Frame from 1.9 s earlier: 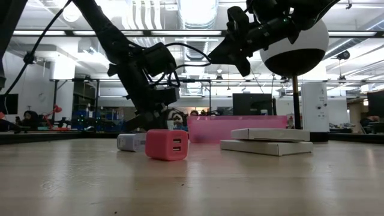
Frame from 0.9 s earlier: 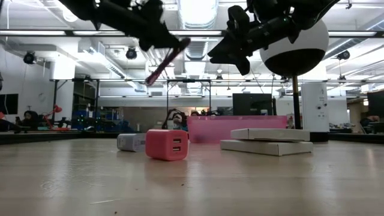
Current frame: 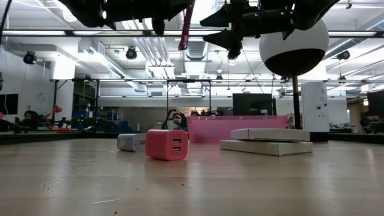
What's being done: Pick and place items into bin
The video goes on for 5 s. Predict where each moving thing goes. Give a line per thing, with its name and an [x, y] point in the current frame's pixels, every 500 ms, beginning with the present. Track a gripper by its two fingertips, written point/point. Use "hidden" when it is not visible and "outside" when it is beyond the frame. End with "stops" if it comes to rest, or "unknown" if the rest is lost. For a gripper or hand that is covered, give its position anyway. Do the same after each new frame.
red coiled cable: [188, 20] [196, 18] [199, 17] [199, 17] [199, 17] [199, 18] [200, 28] [213, 61] [233, 91] [248, 101] hidden
robot's left gripper: [191, 1]/[191, 0] outside outside outside outside outside outside outside [190, 2]/outside stops
robot's right gripper: [200, 24]/[202, 37] [200, 24]/[202, 36] [200, 21]/[201, 33] [197, 20]/[199, 32] [198, 23]/[198, 29] [198, 26]/[198, 26] [199, 36]/[199, 37] [212, 67]/[212, 67] [238, 96]/[238, 97] [258, 108]/[258, 108] [257, 108]/[258, 108]

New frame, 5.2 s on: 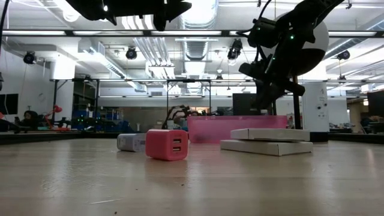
robot's left gripper: [191, 3]/outside [190, 33]/[192, 26] [166, 86]/[168, 81] [144, 120]/[152, 116] [139, 122]/[151, 120] [131, 131]/[144, 130] [140, 137]/[153, 134] [139, 143]/[151, 142] [141, 144]/[142, 144] [153, 131]/[153, 131] [185, 70]/[185, 70]
robot's right gripper: [256, 108]/[259, 109] [242, 93]/[248, 97] [230, 66]/[234, 70] [230, 68]/[234, 72] [230, 68]/[234, 72] [231, 68]/[234, 71] [231, 68]/[234, 71] [231, 68]/[234, 71] [231, 69]/[233, 71] [231, 69]/[233, 71] [223, 57]/[226, 62]

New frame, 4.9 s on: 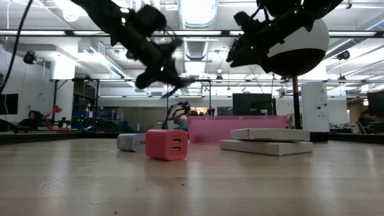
black coiled cable: [178, 88] [191, 45] [205, 23] [210, 19] [209, 19] [208, 19] [208, 20] [209, 23] [213, 38] [225, 65] hidden
robot's left gripper: [180, 85]/[180, 85] [190, 30]/[190, 30] [203, 21]/[203, 21] [208, 13]/[208, 12] [207, 13]/[207, 12] [207, 13]/[207, 13] [207, 13]/[207, 13] [207, 16]/[208, 13] [204, 24]/[206, 15] [203, 26]/[206, 17] [204, 27]/[206, 18]
robot's right gripper: [226, 62]/[228, 65] [214, 32]/[218, 47] [212, 19]/[215, 34] [212, 23]/[216, 36] [212, 19]/[215, 33] [205, 25]/[209, 37] [207, 29]/[209, 35] [209, 33]/[209, 33] [215, 54]/[215, 54] [232, 80]/[232, 80] [236, 84]/[237, 85]

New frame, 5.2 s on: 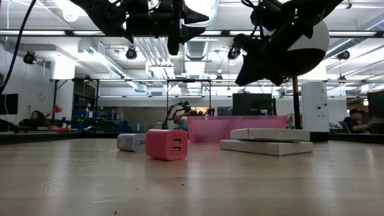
robot's left gripper: [204, 27]/[206, 18] [206, 29]/[207, 19] [204, 35]/[202, 21] [204, 24]/[198, 11] [178, 60]/[169, 54] [166, 81]/[152, 76] [149, 102]/[128, 97] [154, 119]/[135, 120] [150, 130]/[128, 132] [150, 143]/[129, 147] [154, 138]/[142, 140]
robot's right gripper: [236, 84]/[237, 85] [234, 83]/[239, 86] [227, 73]/[231, 79] [222, 35]/[222, 46] outside [242, 1]/[239, 14] [244, 7]/[241, 19] [246, 11]/[242, 22] [246, 12]/[242, 22] [246, 13]/[243, 22] [248, 16]/[244, 25]

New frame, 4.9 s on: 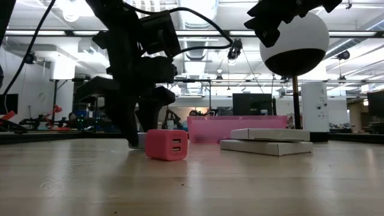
white USB charger: [142, 141] [124, 117] [106, 94] [48, 66] hidden hidden hidden hidden hidden hidden hidden
robot's left gripper: [153, 139]/[139, 142] [141, 119]/[130, 119] [118, 96]/[113, 90] [58, 74]/[47, 64] outside outside outside outside outside [99, 67]/[75, 51] [171, 78]/[142, 67]

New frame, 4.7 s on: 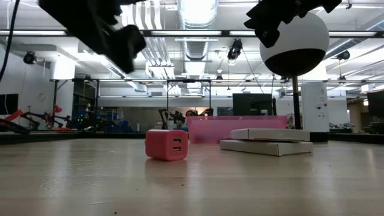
pink USB charger: [167, 145] [167, 145] [167, 145] [167, 145] [169, 144] [165, 138] [142, 101] [119, 57] [40, 56] hidden hidden
robot's left gripper: [131, 70]/[108, 53] [191, 93]/[168, 86] [184, 121]/[155, 123] [187, 137]/[160, 143] [182, 145]/[161, 150] [171, 147]/[158, 150] [149, 106]/[139, 103] [129, 68]/[124, 58] [34, 59]/[19, 45] outside outside
robot's right gripper: [247, 17]/[244, 24] [251, 24]/[249, 30] [252, 24]/[249, 31] [251, 24]/[249, 30] stops

